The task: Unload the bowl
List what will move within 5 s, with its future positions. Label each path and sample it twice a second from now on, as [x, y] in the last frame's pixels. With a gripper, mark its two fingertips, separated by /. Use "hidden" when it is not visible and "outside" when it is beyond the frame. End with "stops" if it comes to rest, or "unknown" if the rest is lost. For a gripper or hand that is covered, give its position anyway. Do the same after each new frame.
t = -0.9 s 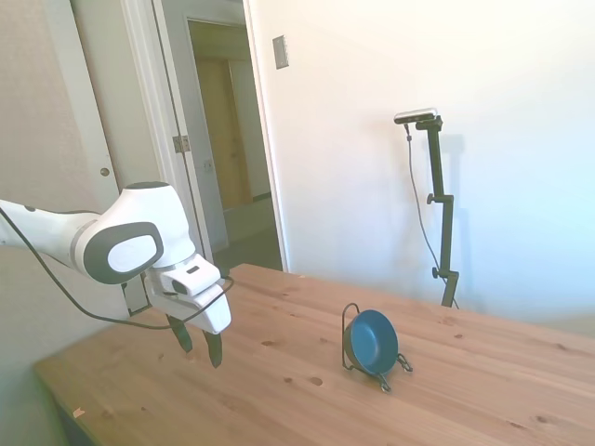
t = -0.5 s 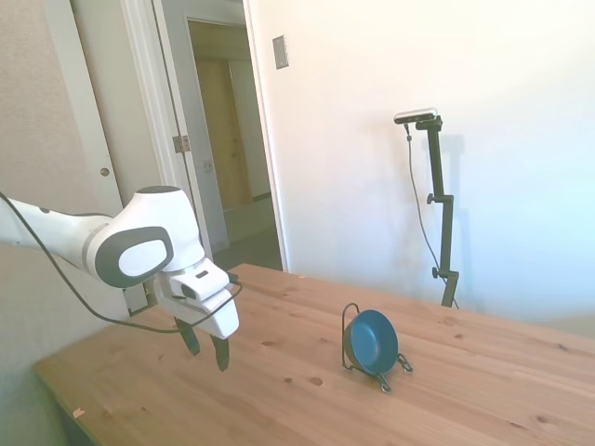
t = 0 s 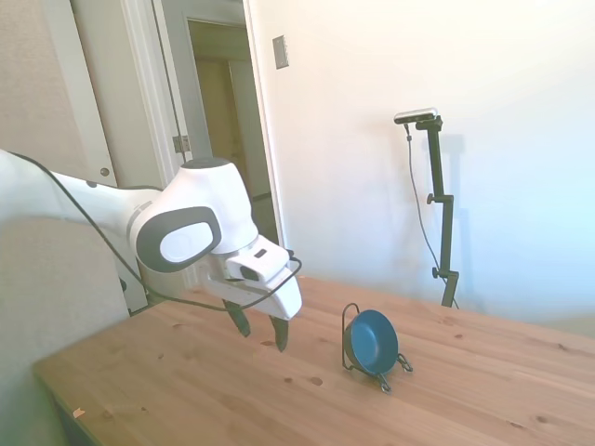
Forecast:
blue bowl: [371, 343] [371, 343] [371, 343] [371, 343] [371, 343] [371, 343] [371, 343] [371, 343] [375, 336] [357, 328] [307, 335]
gripper: [282, 346]/[249, 333] [338, 331]/[297, 320] [369, 331]/[326, 324] [377, 345]/[333, 343] [365, 343]/[323, 342] [367, 338]/[326, 338] [366, 336]/[331, 335] [360, 338]/[343, 336] [350, 337]/[349, 336] [346, 318]/[346, 318] [282, 324]/[282, 324]

